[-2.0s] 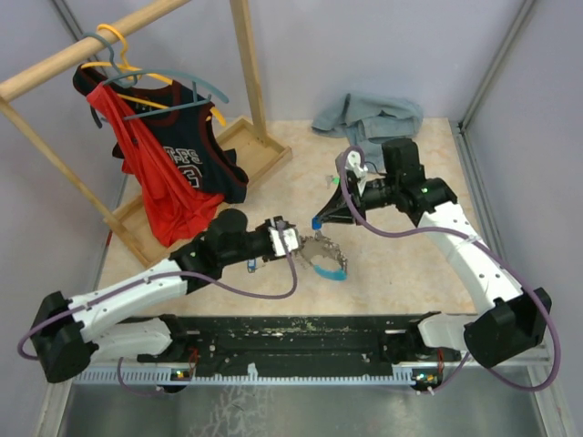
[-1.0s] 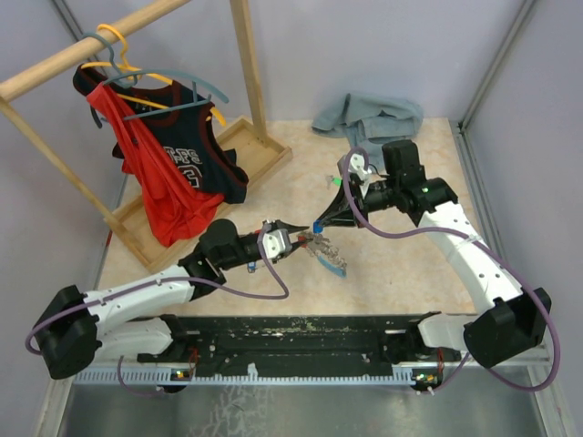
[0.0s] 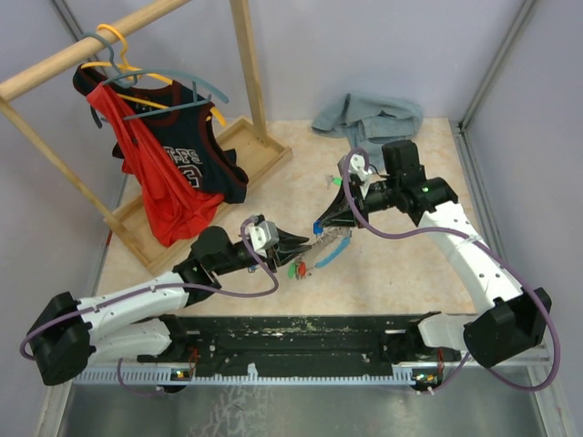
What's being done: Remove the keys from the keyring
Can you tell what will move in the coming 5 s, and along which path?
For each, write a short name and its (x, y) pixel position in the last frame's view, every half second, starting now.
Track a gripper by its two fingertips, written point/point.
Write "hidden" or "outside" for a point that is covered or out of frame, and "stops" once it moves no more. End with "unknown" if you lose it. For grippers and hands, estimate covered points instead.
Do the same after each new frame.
key with solid blue tag: (318, 230) (318, 230) (318, 230) (318, 229) (319, 225) stops
key with red tag: (302, 269) (305, 260) (256, 234) (256, 234) (256, 234) (252, 235) (254, 234) (256, 233) (256, 233) (263, 233) (302, 230)
robot's left gripper: (310, 242)/(311, 246) (317, 242)/(318, 245) (318, 239)/(321, 243) (318, 238)/(318, 238) (317, 239)/(317, 239) (312, 239)/(312, 239) (310, 241)/(310, 241) (311, 235)/(311, 235) (303, 231)/(308, 238) (304, 220)/(310, 229) (308, 224)/(312, 234)
robot's right gripper: (317, 223)/(317, 222) (317, 223)/(317, 222) (317, 223)/(317, 222) (317, 223)/(317, 222) (318, 218)/(318, 217) (321, 218)/(321, 217) (319, 220)/(319, 219) (320, 212)/(320, 212) stops

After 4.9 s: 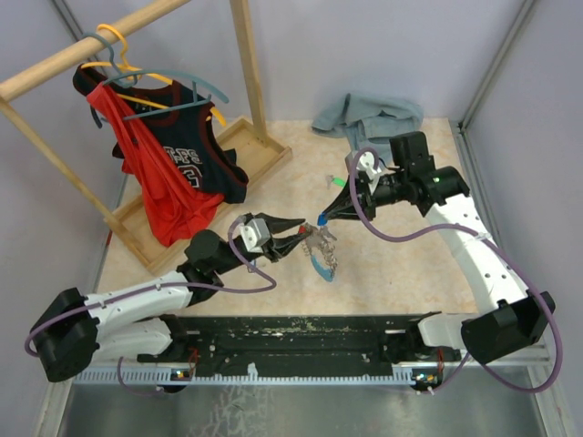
large keyring with blue handle: (321, 252) (331, 251) (332, 250) (332, 249) (332, 246) (330, 243) (325, 243) (317, 250) (314, 255) (311, 262) (309, 263)
key with solid blue tag: (322, 222) (322, 224) (321, 224) (320, 223) (320, 222) (320, 221) (320, 220) (319, 223) (318, 228) (315, 235) (312, 236)
key with red tag: (302, 230) hidden hidden hidden hidden hidden hidden hidden hidden (259, 232) (259, 232)
robot's left gripper: (306, 221)/(311, 232) (316, 228)/(319, 236) (317, 229)/(320, 234) (322, 230)/(325, 236) (323, 231)/(323, 231) (318, 233)/(318, 233) (316, 235)/(316, 235) (312, 238)/(312, 238) (308, 240)/(308, 240) (305, 241)/(305, 241) (303, 241)/(303, 241)
robot's right gripper: (322, 215)/(322, 215) (322, 217)/(322, 216) (322, 218)/(321, 217) (321, 216)/(320, 216) (319, 217)/(319, 217) (320, 212)/(320, 212) (321, 210)/(321, 210) (321, 215)/(321, 215) (322, 221)/(322, 220) (323, 229)/(323, 228) (323, 233)/(323, 233)

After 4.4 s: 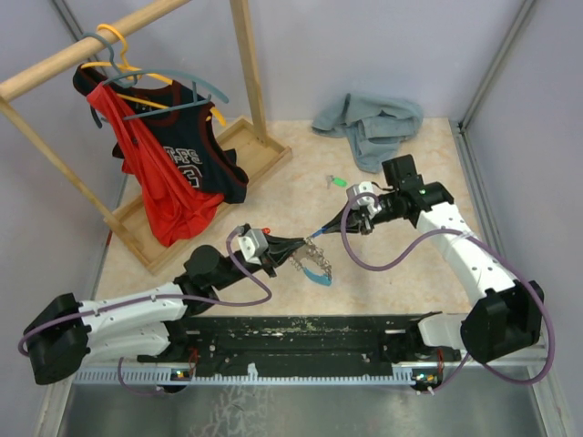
large keyring with blue handle: (312, 262) (309, 263) (307, 264) (307, 262) (305, 259) (301, 257) (308, 255) (310, 255) (310, 259) stops
key with red tag: (259, 232) (259, 232) (259, 232) (259, 232) (259, 232) (259, 232) (259, 232) (301, 245) (323, 257) stops
robot's left gripper: (305, 241)/(305, 241) (303, 241)/(303, 241) (300, 238)/(300, 238) (299, 232)/(299, 232) (303, 234)/(303, 234) (301, 232)/(301, 232) (305, 236)/(305, 236) (281, 218)/(285, 224) (296, 209)/(303, 228) (308, 228)/(308, 236) (312, 233)/(312, 239)

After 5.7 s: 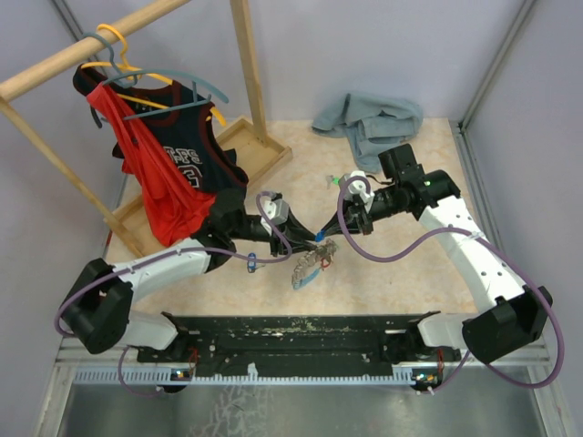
large keyring with blue handle: (312, 264) (322, 268) (316, 261) (312, 266) (313, 260) (321, 256) (331, 252) (332, 250) (326, 250) (322, 251) (322, 255)
key with solid blue tag: (320, 238) (321, 239) (325, 231) (320, 240) (318, 234) (321, 229) (326, 224) stops
key with red tag: (325, 262) (325, 259) (322, 249) (297, 250) (292, 250) (303, 242) (318, 233) (327, 233) (331, 240) (333, 245) (324, 233)
robot's left gripper: (319, 241)/(318, 248) (321, 247)/(321, 247) (316, 242)/(316, 242) (309, 240)/(309, 240) (311, 237)/(311, 237) (307, 234)/(307, 234) (306, 227)/(308, 235) (308, 222)/(310, 229) (318, 219)/(319, 225) (323, 224)/(323, 231) (324, 231)/(324, 237)
robot's right gripper: (321, 233)/(321, 232) (321, 233)/(321, 232) (329, 226)/(328, 225) (328, 239)/(328, 238) (323, 233)/(323, 232) (328, 221)/(328, 220) (328, 215)/(328, 214) stops

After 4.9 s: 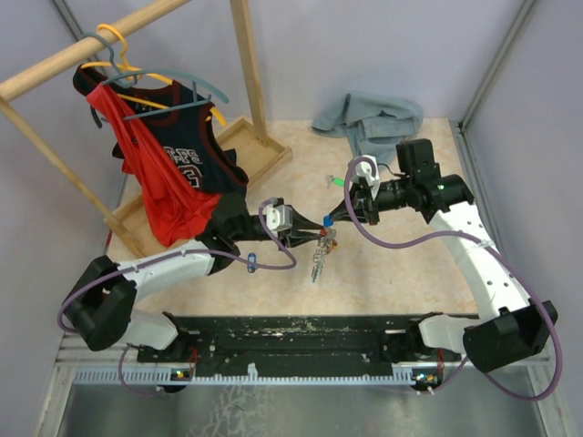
large keyring with blue handle: (322, 255) (326, 252) (329, 254) (326, 253) (312, 245) (311, 242) (305, 238) (302, 235) (306, 230) (306, 231) (309, 235)
key with red tag: (324, 234) (323, 225) (331, 238) (334, 240) (321, 236) (319, 236) (317, 234) (316, 231) (318, 224) (319, 225) (322, 227)
robot's left gripper: (324, 230)/(324, 236) (326, 232)/(326, 236) (327, 232)/(327, 233) (327, 229)/(327, 229) (315, 223)/(315, 223) (312, 220)/(312, 220) (312, 216)/(312, 216) (308, 210)/(308, 210) (307, 204)/(307, 204) (308, 205)/(308, 205) (311, 210)/(311, 210)
robot's right gripper: (329, 216)/(329, 216) (329, 217)/(329, 216) (328, 217)/(328, 217) (329, 218)/(329, 217) (334, 215)/(334, 214) (333, 226)/(332, 225) (330, 225)/(330, 224) (329, 224)/(329, 223) (326, 227)/(325, 222) (331, 214)/(330, 205) (320, 211)/(319, 203)

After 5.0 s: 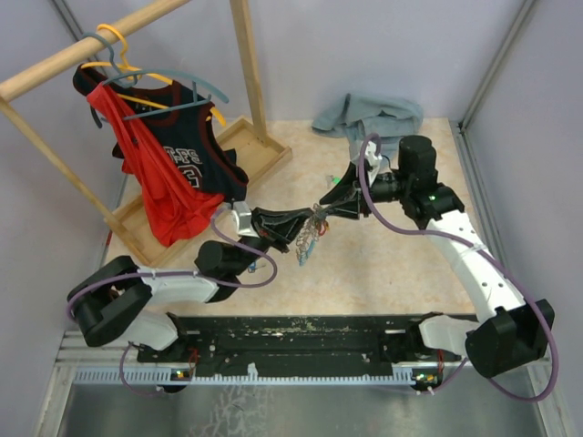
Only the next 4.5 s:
large keyring with blue handle: (310, 236) (314, 235) (314, 235) (319, 243) (326, 246) (339, 246) (341, 246) (340, 242) (335, 247) (314, 248)
key with red tag: (322, 228) (319, 225) (318, 224) (311, 225) (312, 227) (321, 235) (316, 243) hidden hidden (319, 236)
robot's left gripper: (312, 210)/(312, 210) (311, 209)/(311, 209) (311, 208)/(311, 208) (290, 209)/(294, 215) (304, 211)/(310, 230) (321, 220)/(323, 231) (326, 224)/(328, 231) (329, 225)/(330, 228) (330, 227)/(330, 227) (316, 229)/(316, 229)
robot's right gripper: (319, 211)/(319, 203) (314, 213)/(314, 204) (313, 209)/(313, 208) (317, 215)/(317, 214) (324, 221)/(324, 220) (329, 223)/(329, 222) (329, 224)/(328, 223) (328, 224)/(328, 223) (328, 224)/(328, 223) (341, 204)/(341, 186)

